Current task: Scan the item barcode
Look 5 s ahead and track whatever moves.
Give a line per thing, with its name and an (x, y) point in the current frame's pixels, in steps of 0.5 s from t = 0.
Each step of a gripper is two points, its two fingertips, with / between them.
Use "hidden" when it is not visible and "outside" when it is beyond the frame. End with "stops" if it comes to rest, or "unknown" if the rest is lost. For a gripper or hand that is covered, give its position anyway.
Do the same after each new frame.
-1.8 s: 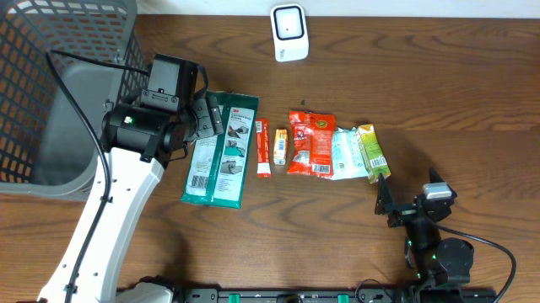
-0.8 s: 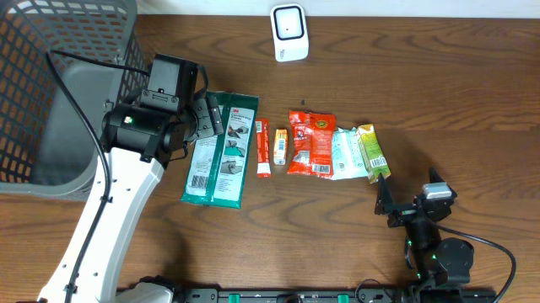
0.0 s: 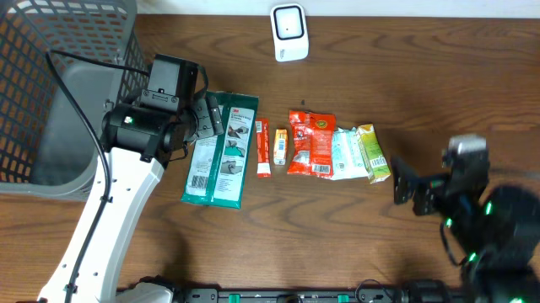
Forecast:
robot's left gripper: (170, 123)/(211, 116) (170, 123)/(211, 116) (170, 123)/(211, 116) (170, 123)/(211, 116) (170, 123)/(211, 116) (178, 120)/(213, 113) (172, 122)/(212, 115) (150, 126)/(194, 114) stops
robot's right gripper: (394, 156)/(444, 147) (369, 124)/(393, 118) (328, 134)/(355, 129) (320, 137)/(342, 136) (316, 131)/(335, 129) (317, 135)/(337, 134) (315, 129)/(334, 128) (275, 144)/(299, 138) (266, 139)/(291, 132) (268, 142)/(292, 137) (284, 135)/(284, 135)

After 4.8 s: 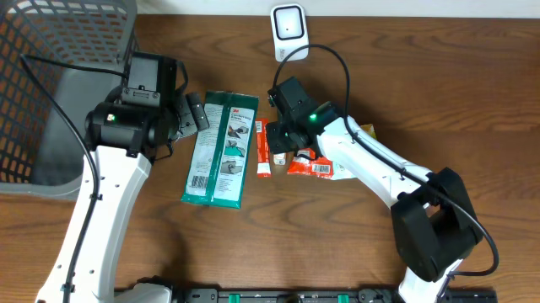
small orange tissue pack: (281, 146) (281, 146) (281, 146) (280, 146) (275, 146) (273, 146) (273, 146) (271, 148) (270, 148) (273, 146) (297, 127)
robot's right gripper: (271, 141)/(284, 139) (292, 136)/(292, 136) (291, 143)/(291, 143) (288, 148)/(288, 148) (273, 147)/(273, 147) (278, 137)/(292, 137) (277, 141)/(288, 141) (272, 147)/(281, 147) (272, 149)/(279, 148) (279, 149)/(279, 149) (300, 142)/(300, 142)

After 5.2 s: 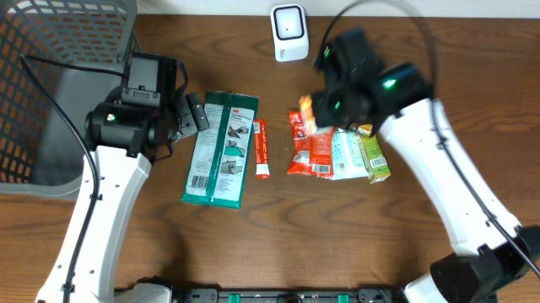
small orange tissue pack: (312, 114) (319, 19) hidden (286, 18) hidden hidden (407, 50) (453, 112) (475, 139) stops
robot's right gripper: (322, 110)/(322, 110) (332, 26)/(332, 26) outside (288, 22)/(288, 22) (289, 19)/(289, 19) (330, 6)/(330, 6) (451, 67)/(451, 67) (484, 124)/(485, 124) (462, 129)/(491, 135) (427, 113)/(453, 119) (371, 130)/(395, 128)

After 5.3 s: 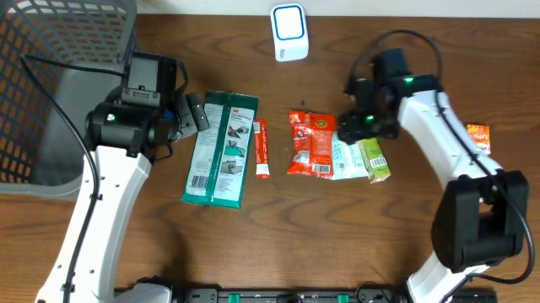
robot's left gripper: (149, 126)/(194, 114) (149, 126)/(194, 114) (152, 122)/(198, 110) (222, 121)/(230, 120) (291, 128)/(296, 129) (297, 137)/(302, 138) (294, 135)/(299, 136) (292, 135)/(297, 137) (286, 132)/(296, 135) (286, 134)/(300, 138) (287, 146)/(301, 151)
robot's right gripper: (339, 136)/(362, 129) (299, 137)/(331, 131) (303, 145)/(316, 144) (299, 156)/(302, 156) (319, 145)/(321, 145) (318, 150)/(318, 150) (293, 156)/(293, 156) (305, 173)/(305, 173) (306, 174)/(307, 174) (325, 146)/(330, 146) (321, 153)/(332, 152)

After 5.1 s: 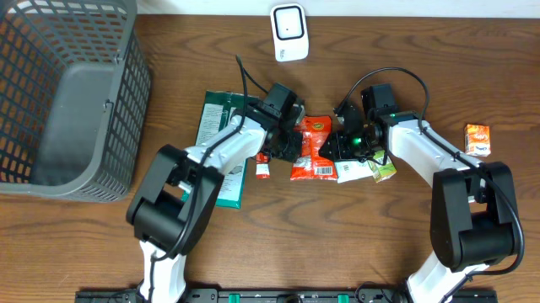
red snack bag: (313, 148) (313, 147) (308, 147) (306, 147) (306, 147) (306, 145) (304, 146) (304, 146) (307, 138) (305, 145) (303, 151)
robot's left gripper: (286, 150)/(299, 153) (282, 149)/(296, 152) (278, 149)/(288, 151) (277, 149)/(288, 151) (277, 149)/(287, 151) (277, 149)/(287, 151) (276, 149)/(287, 151) (275, 150)/(285, 151) (270, 122)/(285, 125) (262, 139)/(277, 141) (271, 161)/(277, 162)
robot's right gripper: (321, 153)/(332, 153) (315, 153)/(331, 153) (307, 154)/(321, 153) (306, 154)/(320, 154) (303, 150)/(317, 150) (302, 143)/(317, 144) (301, 149)/(309, 149) (302, 148)/(306, 148) (306, 142)/(307, 141) (304, 155)/(309, 156) (296, 148)/(313, 154)

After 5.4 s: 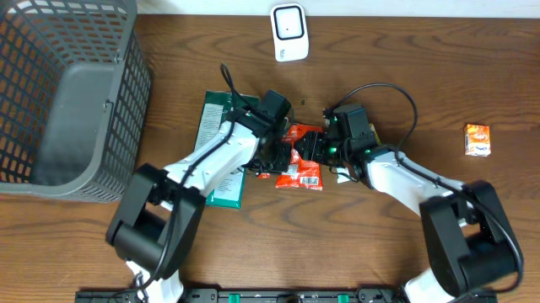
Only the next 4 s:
red snack bag: (301, 157) (304, 158) (308, 160) (308, 152) (302, 129) (297, 125) (292, 125) (287, 124) (285, 122)
robot's left gripper: (274, 168)/(281, 169) (273, 176)/(280, 177) (268, 168)/(278, 170) (258, 152)/(274, 155) (260, 137)/(284, 147) (278, 133)/(295, 146) (280, 131)/(295, 143) (284, 129)/(291, 135) (286, 130)/(289, 132)
robot's right gripper: (296, 145)/(313, 150) (296, 148)/(306, 149) (312, 157)/(313, 158) (311, 148)/(312, 148) (306, 121)/(306, 121) (298, 120)/(298, 120) (293, 115)/(293, 115) (289, 115)/(289, 115) (289, 112)/(290, 112)

